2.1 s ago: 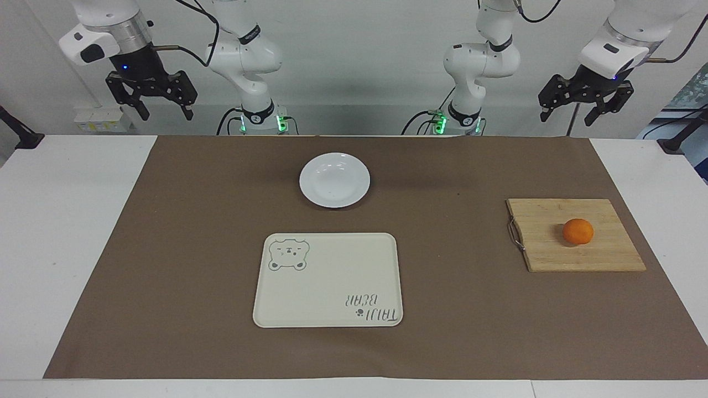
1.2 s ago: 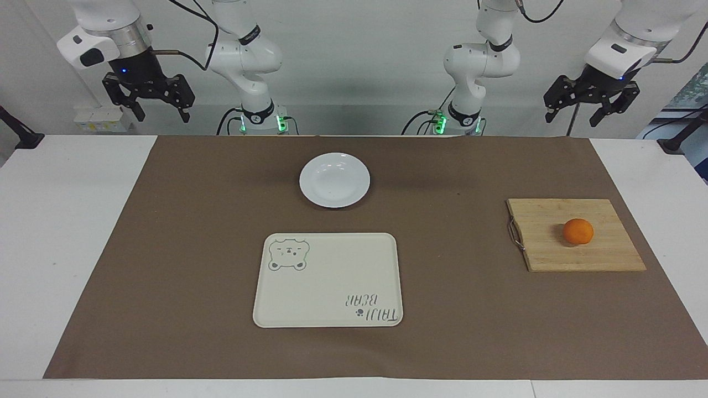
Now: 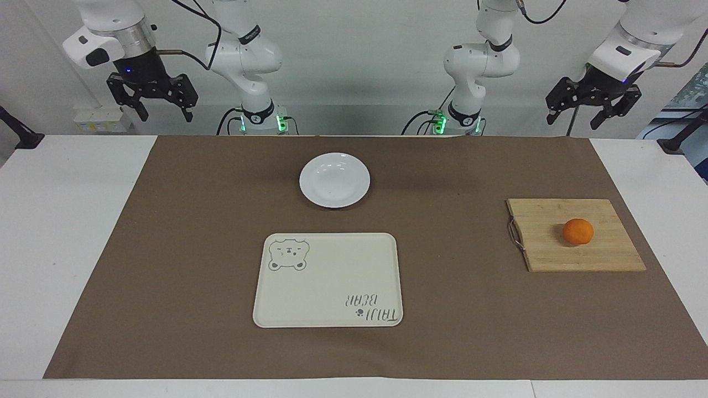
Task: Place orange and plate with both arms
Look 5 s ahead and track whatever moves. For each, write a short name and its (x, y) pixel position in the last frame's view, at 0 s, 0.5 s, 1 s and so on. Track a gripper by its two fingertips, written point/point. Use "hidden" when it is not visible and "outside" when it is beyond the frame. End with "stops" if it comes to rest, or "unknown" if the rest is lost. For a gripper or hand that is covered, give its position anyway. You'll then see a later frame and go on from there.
orange: (577, 231) (577, 231) (577, 231) (577, 231) (577, 231) (577, 231) (578, 231) (578, 231) (580, 232) (562, 234) (488, 224)
robot's left gripper: (552, 121)/(593, 125) (554, 122)/(595, 126) (561, 126)/(602, 130) (566, 153)/(606, 155) (581, 191)/(617, 192) (582, 218)/(616, 219) (570, 229)/(603, 231) (564, 232)/(597, 235) (567, 235)/(595, 237) (552, 237)/(583, 242) (476, 227)/(504, 236)
robot's right gripper: (147, 118)/(188, 119) (147, 117)/(188, 119) (147, 117)/(188, 119) (147, 117)/(188, 119) (156, 120)/(196, 119) (171, 122)/(209, 116) (184, 124)/(220, 114) (191, 125)/(225, 114) (194, 125)/(228, 113) (199, 129)/(230, 116) (220, 142)/(246, 125)

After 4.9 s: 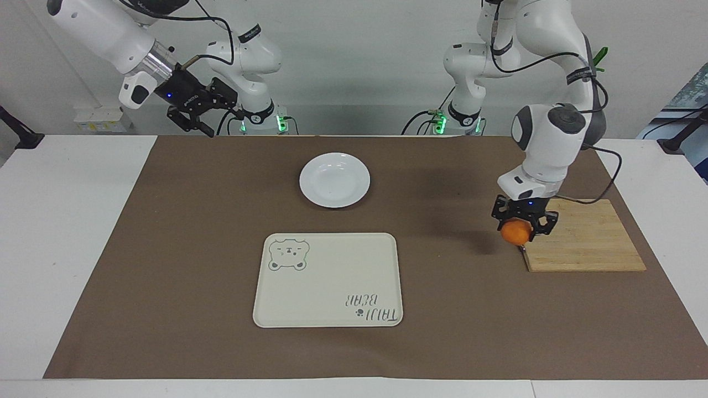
orange: (515, 231) (423, 208) (361, 179) (336, 174) stops
robot's left gripper: (501, 230)/(530, 239) (409, 208)/(435, 217) (343, 173)/(366, 181) (322, 173)/(344, 181) (326, 178)/(354, 187) (378, 186)/(408, 193) (465, 194)/(499, 202) (533, 163)/(573, 173) (545, 142)/(587, 151) (546, 138)/(589, 147) (547, 138)/(589, 145)
robot's right gripper: (215, 134)/(243, 119) (231, 157)/(251, 137) (242, 165)/(257, 146) (255, 171)/(266, 152) (265, 172)/(274, 153) (272, 175)/(281, 157) (285, 177)/(295, 159) (291, 176)/(301, 158) (294, 175)/(304, 158) (301, 176)/(312, 159) (303, 176)/(314, 159)

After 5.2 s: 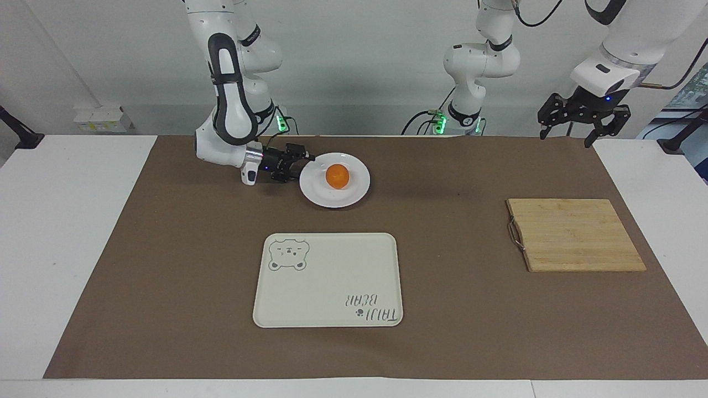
orange: (337, 176) (339, 176) (342, 173) (332, 164) (341, 165) (340, 165) (344, 179) (362, 226) (347, 265) (361, 271) (360, 260)
white plate: (334, 179) (335, 179) (337, 177) (338, 176) (340, 179) (342, 181) (343, 196) (344, 224) (340, 249) (342, 264) (342, 265)
robot's right gripper: (303, 176)/(314, 160) (308, 174)/(313, 167) (310, 172)/(311, 170) (310, 172)/(311, 171) (312, 171)/(313, 170) (315, 170)/(316, 170) (314, 182)/(314, 182) (313, 205)/(314, 204) (310, 228)/(311, 228) (312, 243)/(312, 243) (311, 246)/(312, 245)

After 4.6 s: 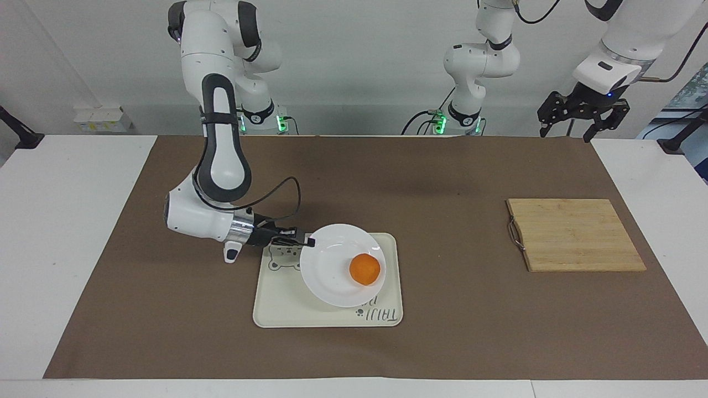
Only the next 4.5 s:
orange: (365, 269) (359, 257) (352, 252) (347, 253) stops
robot's right gripper: (312, 244)/(313, 244) (311, 246)/(311, 245) (308, 248)/(309, 248) (293, 253)/(306, 250) (260, 262)/(286, 254) (219, 247)/(254, 240) (175, 210)/(211, 209) (145, 171)/(184, 172) (131, 129)/(172, 131) (131, 126)/(171, 128)

